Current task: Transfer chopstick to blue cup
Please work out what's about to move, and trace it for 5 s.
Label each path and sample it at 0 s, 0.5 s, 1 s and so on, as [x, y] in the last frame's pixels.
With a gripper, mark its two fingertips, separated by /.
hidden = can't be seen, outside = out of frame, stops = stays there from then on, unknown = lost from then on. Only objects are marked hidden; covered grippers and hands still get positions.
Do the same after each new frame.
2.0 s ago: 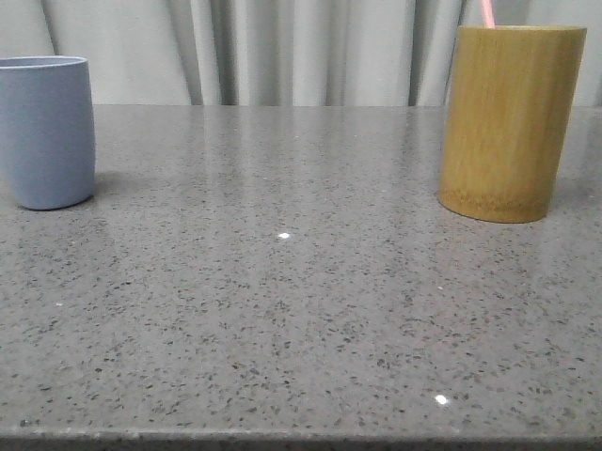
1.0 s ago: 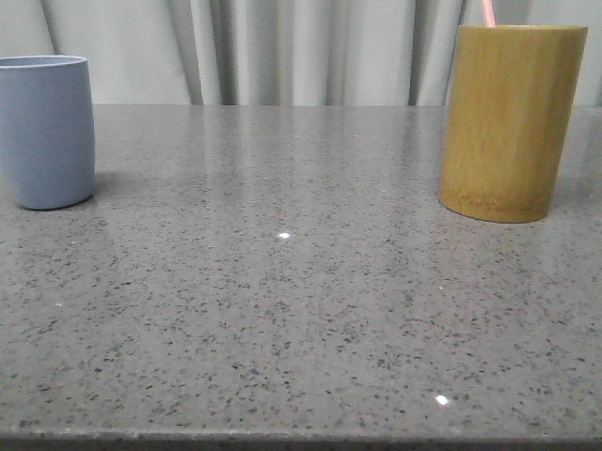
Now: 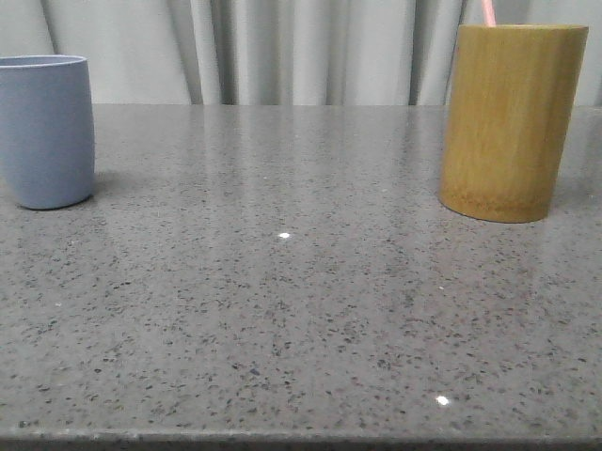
blue cup: [43, 132] [43, 132] [43, 132] [43, 132] [51, 129] [89, 115] [166, 110] [276, 119] [279, 123] stops
left gripper: outside outside outside outside [6, 103]/[38, 96] [35, 93]/[61, 86] [110, 92]/[132, 86] [224, 104]/[250, 95] [227, 105]/[266, 97] outside outside

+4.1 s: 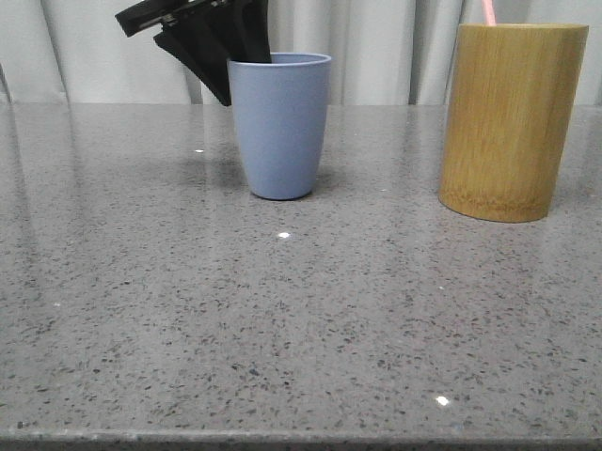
pink chopstick: [496, 58] [496, 58] [496, 58] [496, 58] [496, 58] [495, 58] [494, 58] [492, 56] [507, 17] [507, 6] [414, 2]

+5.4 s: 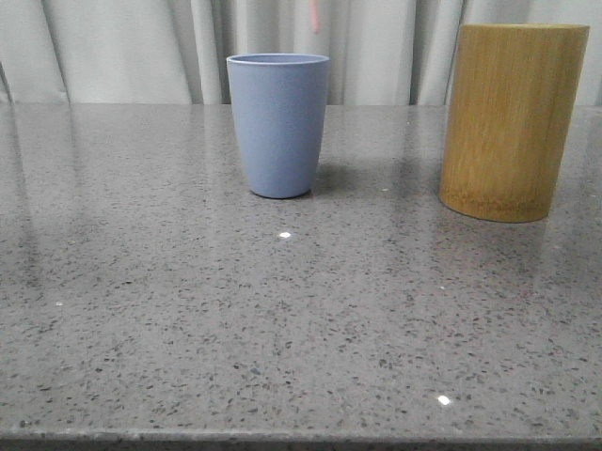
pink chopstick: [313, 6] [283, 21] [263, 34] [259, 43] [255, 53] stops

